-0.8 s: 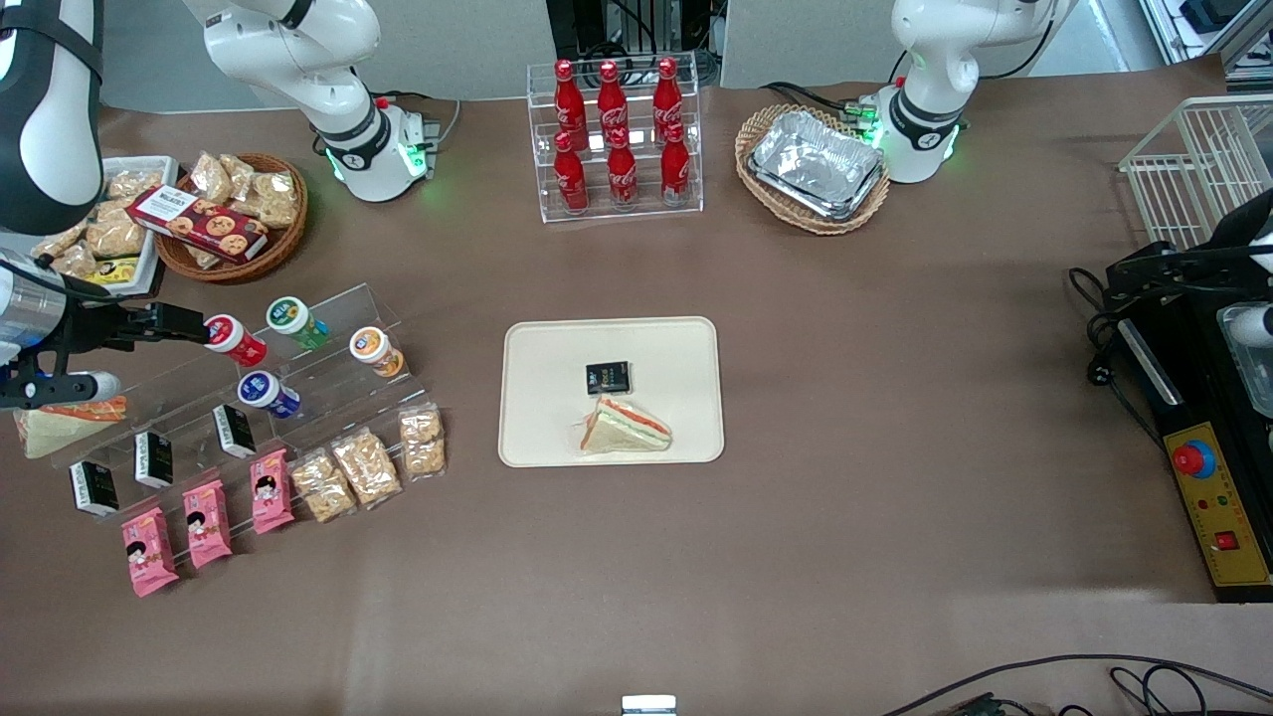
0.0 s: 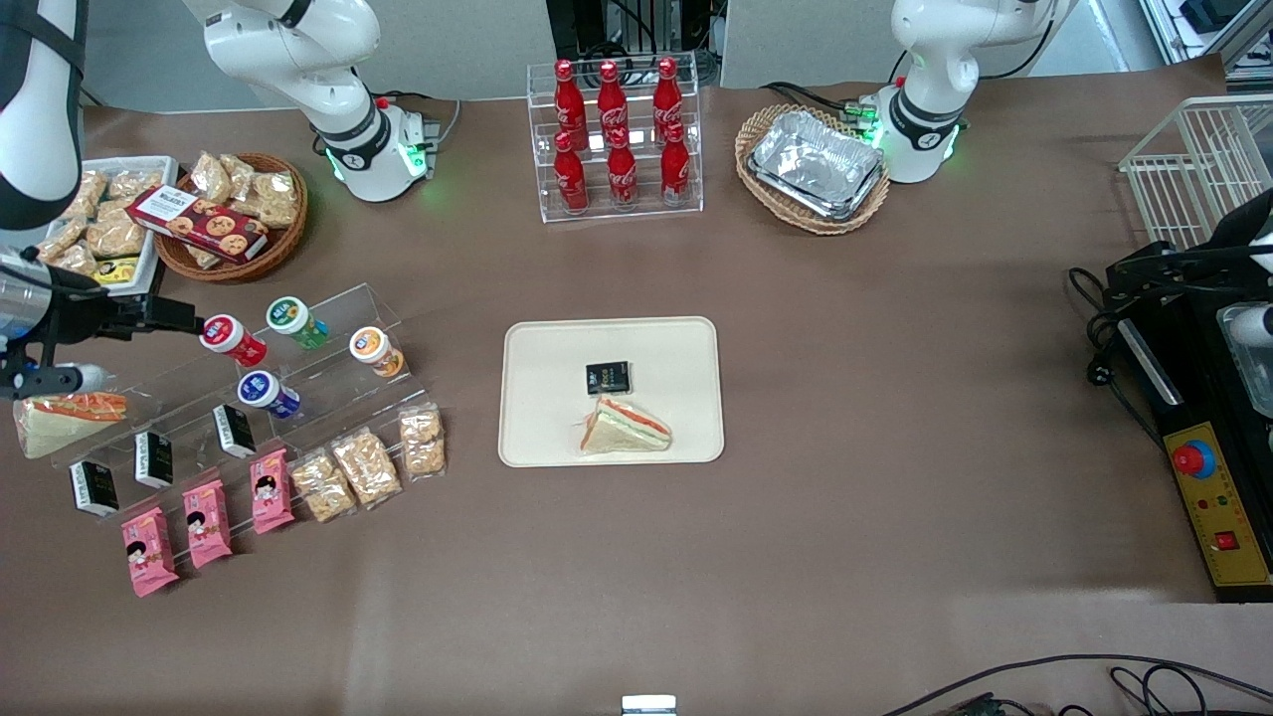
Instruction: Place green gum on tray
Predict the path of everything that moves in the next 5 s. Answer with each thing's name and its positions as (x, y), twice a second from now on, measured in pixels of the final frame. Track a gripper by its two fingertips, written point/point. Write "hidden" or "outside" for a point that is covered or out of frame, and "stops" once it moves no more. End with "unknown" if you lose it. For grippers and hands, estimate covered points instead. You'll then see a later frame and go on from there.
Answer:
green gum bottle: (298, 322) (298, 322) (298, 322) (298, 322) (297, 323) (293, 320) (288, 307) (338, 300) (453, 319) (528, 350) (531, 355)
gripper: (136, 334)/(201, 329) (181, 307)/(240, 299) (235, 322)/(289, 315) (257, 330)/(310, 323) (276, 332)/(307, 328) (255, 323)/(288, 319) (199, 302)/(236, 296) (299, 303)/(337, 300) (429, 322)/(465, 322) (508, 344)/(541, 346) (525, 363)/(555, 366)

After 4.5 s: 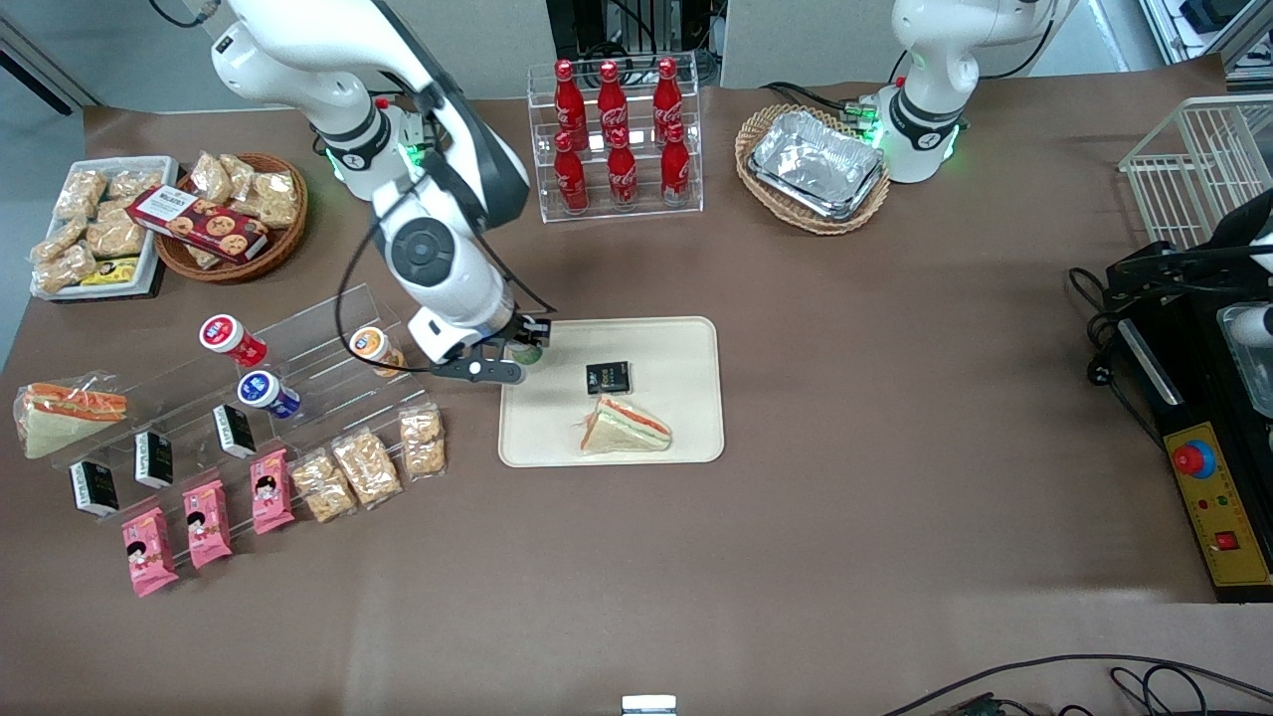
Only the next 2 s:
gripper: (509, 344)/(541, 346) (525, 363)/(555, 366) (517, 367)/(558, 371) (465, 389)/(517, 395) (344, 370)/(400, 372)

